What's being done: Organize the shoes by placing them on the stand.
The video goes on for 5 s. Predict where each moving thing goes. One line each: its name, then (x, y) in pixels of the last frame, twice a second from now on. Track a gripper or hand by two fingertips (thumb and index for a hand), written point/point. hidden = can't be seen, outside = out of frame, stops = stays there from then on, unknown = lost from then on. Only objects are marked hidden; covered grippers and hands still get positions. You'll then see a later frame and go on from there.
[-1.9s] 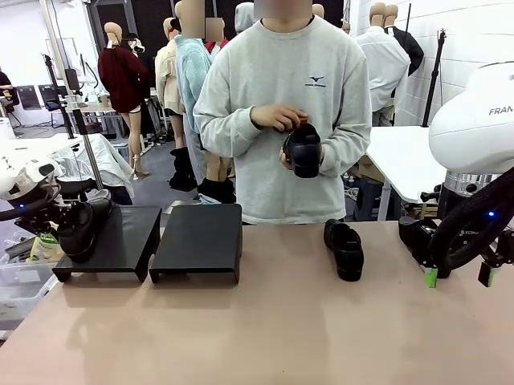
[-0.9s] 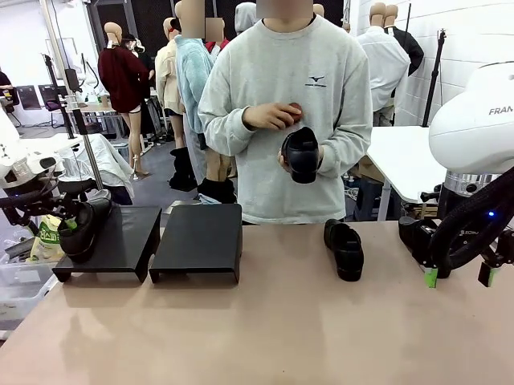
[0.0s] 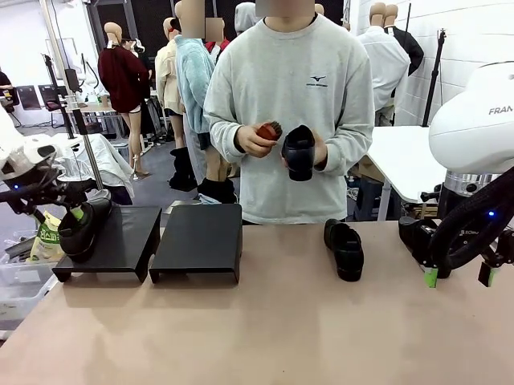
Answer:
black loafer: (299, 152) (296, 164) (295, 184) (292, 219) (291, 244) (289, 249) stops
red-brown shoe brush: (269, 132) (267, 149) (259, 180) hidden hidden hidden hidden hidden hidden hidden hidden
hand on the left: (263, 126)/(276, 144) (267, 141)/(273, 160) (260, 170)/(265, 191) (236, 207)/(229, 222) (233, 213)/(225, 227) (234, 213)/(226, 227) (234, 213)/(226, 227) (230, 215)/(221, 228) outside outside outside
hand on the right: (315, 133)/(284, 159) (312, 148)/(284, 163) (306, 164)/(296, 182) (293, 197)/(306, 218) (290, 220)/(308, 240) (292, 223)/(306, 247) (293, 223)/(307, 247) (302, 203)/(305, 220) (343, 219)/(349, 228) outside outside
robot's left gripper: (78, 218)/(44, 222) (77, 227)/(40, 231) (71, 245)/(31, 248) (95, 255)/(55, 258) (133, 258)/(92, 264) stops
robot's right gripper: (483, 284)/(431, 284) (483, 284)/(431, 284) (483, 284)/(431, 284) (483, 284)/(431, 284) (483, 284)/(431, 284) (469, 254)/(429, 258) (442, 242)/(413, 246) (444, 230)/(413, 232) (441, 230)/(411, 232) (442, 230)/(412, 232) (435, 224)/(405, 227)

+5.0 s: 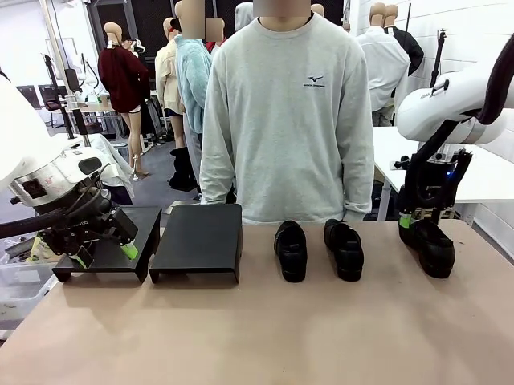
black loafer: (345, 249) (345, 249) (345, 249) (345, 249) (345, 249) (344, 249) (343, 248) (331, 210) (316, 163) (306, 136) (303, 137)
black lace-up shoe: (427, 246) (427, 246) (427, 246) (427, 246) (426, 246) (427, 244) (429, 240) (430, 240) (433, 241) (435, 241) (441, 239)
hand on the right: outside outside (331, 212)/(339, 221) (323, 213)/(347, 223) (319, 227)/(355, 231) (320, 231)/(356, 233) (320, 224)/(355, 230) (322, 192)/(336, 200) (324, 154)/(313, 163) (325, 130)/(297, 141) (323, 129)/(294, 142)
robot's right gripper: (435, 224)/(405, 227) (424, 228)/(396, 231) (428, 241)/(398, 244) (426, 248)/(404, 250) (420, 250)/(414, 251) (419, 250)/(417, 251) (422, 243)/(421, 243) (423, 242)/(422, 242) (427, 242)/(426, 242) (427, 244)/(426, 244) (433, 236)/(431, 236)

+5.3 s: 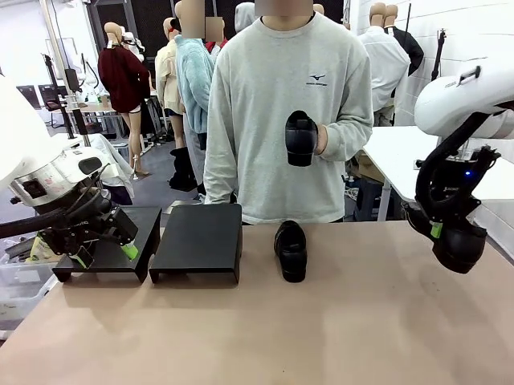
black loafer: (301, 138) (297, 134) (292, 130) (294, 128) (295, 129) (296, 129) (299, 131) (299, 132) (296, 131) stops
black lace-up shoe: (447, 238) (458, 250) (468, 262) (457, 261) (397, 285) (337, 306) (328, 316) (325, 326) (322, 328) stops
red-brown shoe brush: hidden hidden (250, 176) (281, 90) (289, 98) (288, 97) (289, 102) (290, 103) (286, 106) (267, 98) (271, 120)
hand on the left: outside outside (255, 169)/(247, 185) (276, 87)/(293, 76) (283, 94)/(299, 92) (283, 93)/(302, 87) (283, 99)/(300, 95) (284, 99)/(300, 96) (280, 103)/(298, 104) (262, 101)/(275, 99) (267, 101)/(271, 118)
hand on the right: (320, 128)/(292, 143) (317, 125)/(288, 140) (313, 121)/(284, 136) (313, 128)/(279, 135) (314, 130)/(279, 136) (315, 131)/(280, 137) (318, 132)/(283, 136) (317, 132)/(282, 136) (315, 131)/(281, 139) (318, 130)/(282, 136) outside
robot's right gripper: (439, 237)/(437, 237) (458, 255)/(456, 255) (458, 258)/(456, 258) (442, 259)/(439, 259) (370, 289)/(367, 289) (325, 308)/(323, 308) (314, 318)/(313, 318) (313, 331)/(311, 331) (312, 331)/(302, 332) (323, 320)/(290, 322) (328, 308)/(284, 312)

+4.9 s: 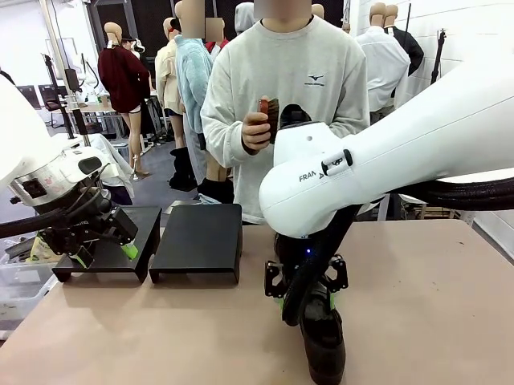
red-brown shoe brush: (268, 120) (271, 117) (275, 121) (276, 128) (270, 131) (278, 126) (267, 114) (285, 106) (299, 103) (305, 109) (310, 115)
hand on the left: (264, 100)/(268, 117) (266, 104)/(273, 114) (270, 106)/(277, 117) (273, 109)/(276, 125) (266, 113)/(269, 128) (271, 113)/(277, 122) (261, 107)/(273, 110) (276, 98)/(292, 98) (291, 94)/(309, 98) (300, 99)/(315, 108) (303, 99)/(320, 106)
robot's left gripper: (133, 256)/(92, 263) (133, 256)/(92, 263) (133, 256)/(92, 263) (132, 256)/(92, 262) (138, 258)/(97, 264) (203, 289)/(157, 302) (214, 295)/(167, 304) (299, 315)/(254, 322) (318, 310)/(275, 317) (322, 336)/(277, 341) (325, 338)/(295, 342)
robot's right gripper: (328, 307)/(284, 311) (328, 309)/(283, 313) (330, 305)/(286, 309) (414, 273)/(369, 274) (468, 280)/(421, 274) stops

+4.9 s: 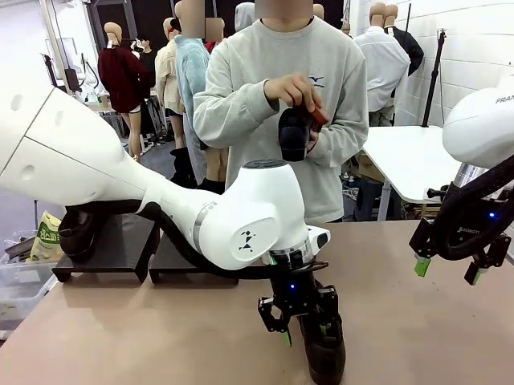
black loafer: (294, 135) (300, 141) (295, 138) (296, 138) (301, 137) (302, 132) (304, 127) (305, 129) (306, 130) (304, 129) (301, 129)
black lace-up shoe: (320, 330) (321, 330) (319, 330) (266, 303) (194, 263) (182, 247) (163, 206) (143, 204) (141, 205) (130, 208) (119, 210)
red-brown shoe brush: (312, 115) (306, 111) (313, 112) (310, 117) (299, 101) (283, 113) (284, 157) (282, 101) (286, 180) (297, 181) (308, 183)
hand on the left: (304, 99)/(321, 106) (300, 99)/(313, 108) (303, 96)/(321, 104) (301, 103)/(318, 111) (288, 96)/(305, 97) (272, 109)/(285, 110) (285, 146)/(287, 158) (272, 97)/(282, 97) (287, 167)/(289, 184) (294, 174)/(302, 189) (302, 181)/(315, 195)
hand on the right: (314, 135)/(280, 142) (319, 135)/(283, 140) (314, 136)/(281, 144) (315, 137)/(281, 143) (320, 134)/(284, 142) stops
robot's left gripper: (325, 338)/(291, 343) (318, 343)/(305, 345) (314, 352)/(312, 352) (252, 311)/(250, 311) (163, 273)/(161, 274) (162, 273)/(160, 273) (144, 224)/(142, 224) (119, 222)/(118, 222) (118, 223)/(117, 223) (115, 222)/(113, 222) (96, 216)/(95, 216)

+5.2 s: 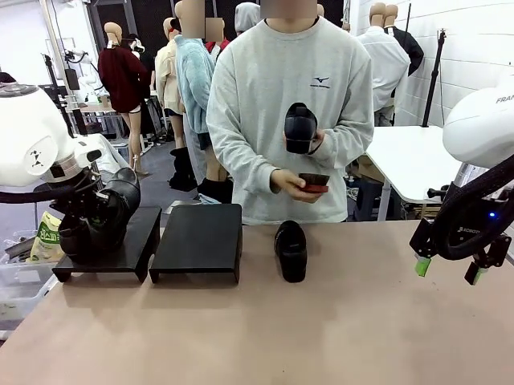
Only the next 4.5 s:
black loafer: (300, 128) (312, 136) (301, 130) (309, 138) (299, 136) (299, 136) (302, 137) (307, 143) (316, 155) (324, 167)
black lace-up shoe: (115, 211) (120, 220) (122, 224) (125, 228) stops
red-brown shoe brush: (312, 184) (255, 157) (298, 184) (248, 168) (301, 175) (298, 178) (273, 180) (260, 182) (265, 184) (270, 187)
hand on the left: (305, 184)/(320, 197) (247, 164)/(269, 164) (289, 184)/(302, 198) (256, 170)/(255, 184) (298, 179)/(306, 188) (291, 182)/(304, 191) (265, 183)/(280, 193) (252, 184)/(267, 194) (258, 185)/(271, 196) (263, 187)/(275, 198)
hand on the right: (321, 133)/(284, 137) (329, 136)/(291, 140) (321, 134)/(284, 137) (328, 138)/(289, 142) (320, 138)/(284, 142) (319, 136)/(284, 142) (321, 134)/(286, 144) (325, 135)/(292, 148) (332, 142)/(302, 156) (338, 149)/(313, 164)
robot's left gripper: (95, 223)/(94, 223) (100, 233)/(99, 233) (104, 237)/(103, 237) (107, 239)/(103, 239) (115, 232)/(94, 234) (117, 218)/(80, 220) (116, 219)/(80, 221) (116, 219)/(80, 221) (118, 214)/(82, 215) (142, 214)/(108, 210)

